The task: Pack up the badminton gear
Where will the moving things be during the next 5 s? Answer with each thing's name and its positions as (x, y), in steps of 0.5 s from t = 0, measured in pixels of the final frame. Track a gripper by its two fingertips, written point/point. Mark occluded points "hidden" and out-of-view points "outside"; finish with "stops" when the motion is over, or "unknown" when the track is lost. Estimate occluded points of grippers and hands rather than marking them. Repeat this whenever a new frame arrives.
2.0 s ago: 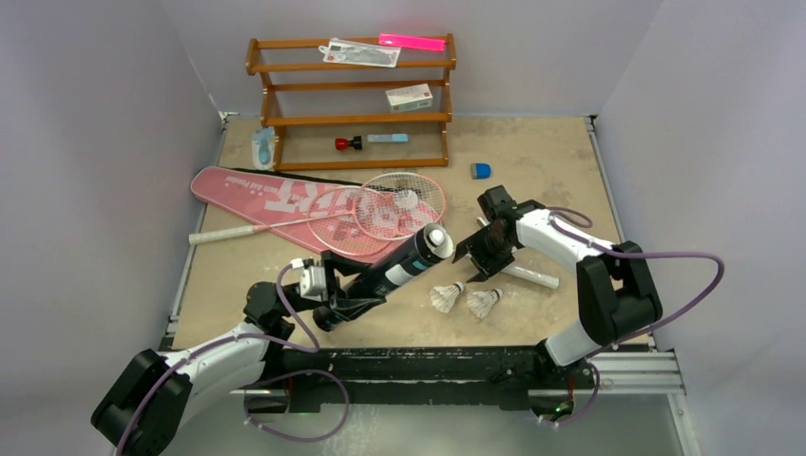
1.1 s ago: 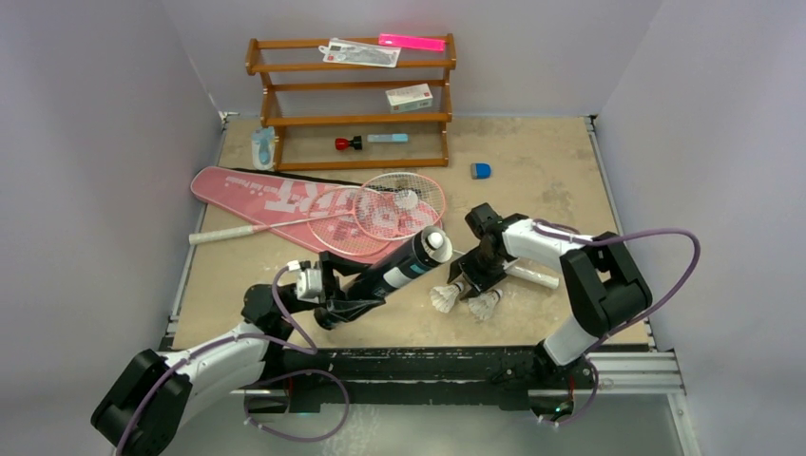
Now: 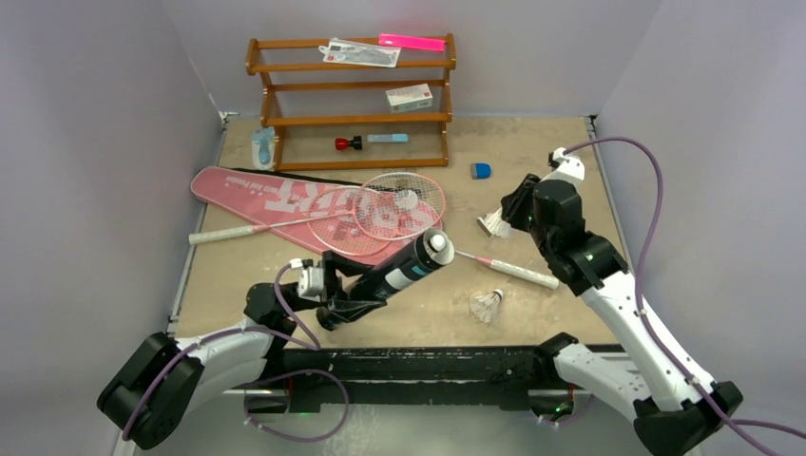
black shuttlecock tube: (385, 278) (392, 278) (399, 278) (411, 262) (427, 254) (441, 247) (438, 245) (433, 243) (428, 241) (419, 254) (419, 277)
white feather shuttlecock: (496, 223) (499, 212) (502, 200) (501, 199) hidden hidden hidden hidden (476, 229) (500, 222) (501, 222)
white feather shuttlecock: (486, 305) (486, 305) (486, 305) (486, 305) (486, 305) (486, 305) (486, 305) (486, 305) (486, 305) (486, 305) (488, 321)
robot's left gripper: (383, 270)/(386, 300) (392, 277)/(392, 304) (397, 270)/(396, 297) (408, 252)/(407, 280) (424, 249)/(424, 275) (437, 241)/(438, 268) (438, 229)/(442, 263) (444, 221)/(449, 254) (447, 225)/(449, 254) (436, 245)/(433, 276) (435, 245)/(434, 262)
robot's right gripper: (505, 199)/(515, 202) (509, 165)/(518, 162) (507, 181)/(515, 176) (491, 200)/(500, 199) (463, 214)/(470, 212) (462, 208)/(469, 206) (460, 211)/(466, 209) (460, 210)/(467, 208) (469, 206)/(476, 204) (507, 203)/(516, 200) (507, 201)/(515, 195)

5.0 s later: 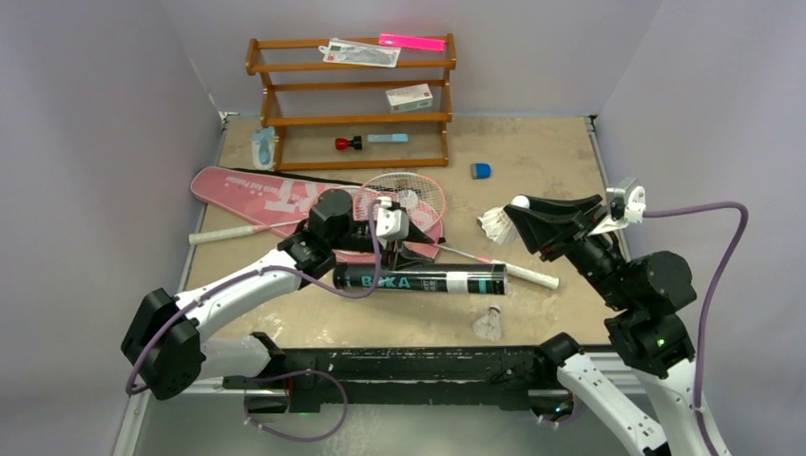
black shuttlecock tube: (419, 278) (418, 297) (418, 292) (418, 290) (418, 290) (418, 290) (417, 290) (417, 285) (417, 268) (417, 251) (419, 249)
white feather shuttlecock: (501, 222) (511, 237) (511, 243) (510, 243) (511, 243) (515, 244) (520, 245) (526, 243) (537, 232) (524, 211) (501, 204)
white feather shuttlecock: (489, 322) (487, 353) stops
robot's left gripper: (435, 244)/(435, 261) (438, 230)/(441, 267) (416, 181)/(433, 212) (426, 196)/(439, 219) (439, 235)/(448, 269) (442, 263)/(446, 298) (442, 270)/(446, 302) (441, 277)/(445, 300) (441, 249)/(445, 276) (427, 231)/(431, 262) (428, 231)/(434, 261)
robot's right gripper: (507, 201)/(515, 195) (515, 216)/(523, 212) (515, 223)/(523, 219) (512, 223)/(520, 219) (514, 221)/(522, 218) (516, 223)/(525, 220) (523, 224)/(531, 222) (529, 223)/(538, 220) (545, 211)/(555, 208) (537, 194)/(545, 187) (504, 186)/(511, 178)

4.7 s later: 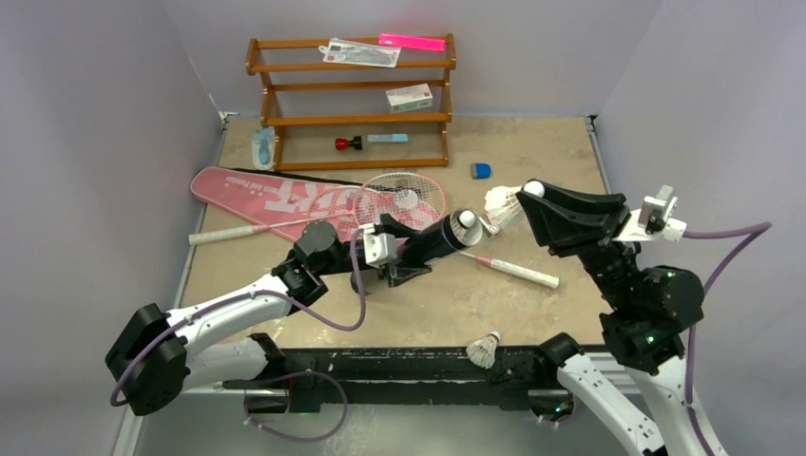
white feather shuttlecock: (510, 203) (493, 205) (479, 206) (476, 209) stops
robot's right gripper: (519, 186)/(527, 178) (499, 186)/(505, 179) (484, 184)/(490, 178) (479, 188)/(485, 183) (482, 182)/(488, 178) (478, 184)/(483, 181) stops

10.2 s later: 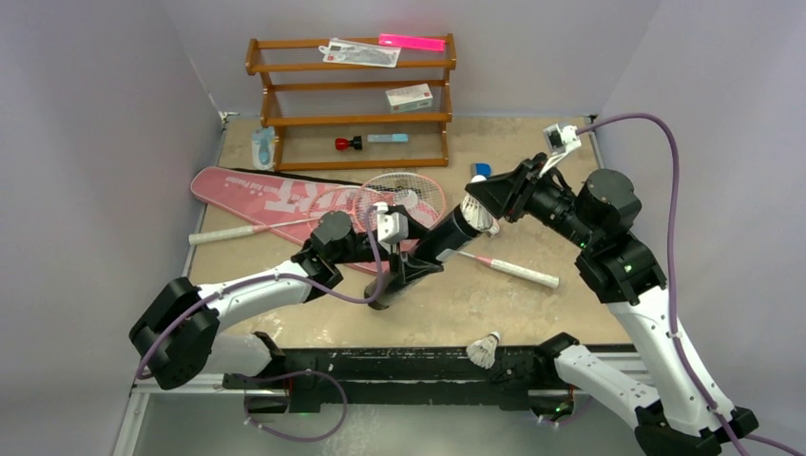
robot's right gripper: (466, 185)/(473, 182) (471, 188)/(477, 184) (468, 189)/(475, 184) (468, 190)/(474, 186) (466, 184)/(472, 180) (464, 182)/(470, 179) (465, 182)/(472, 179) (468, 184)/(475, 181) (463, 192)/(487, 180) (491, 208)/(518, 195) (513, 206)/(513, 206)

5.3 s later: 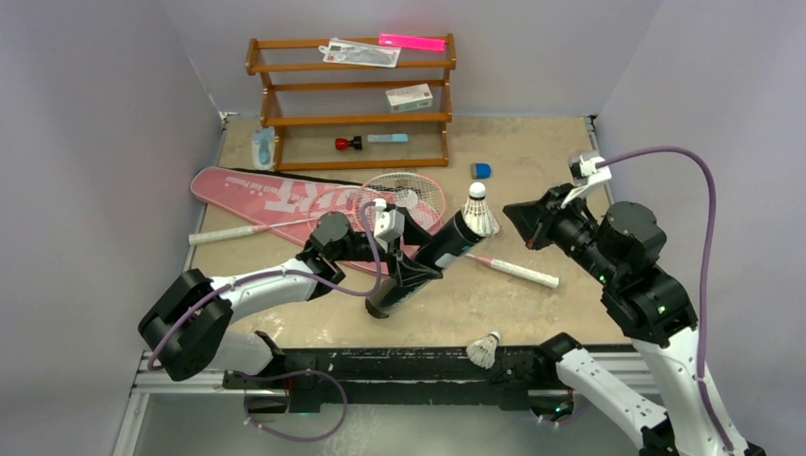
robot's right gripper: (504, 205)/(504, 205) (494, 208)/(494, 208) (488, 213)/(488, 213) (485, 215)/(485, 215) (482, 215)/(482, 215) (492, 216)/(493, 216) (494, 212)/(498, 210) (482, 182)/(501, 172) (471, 170)/(485, 163) (479, 172)/(486, 168) (478, 182)/(483, 179)

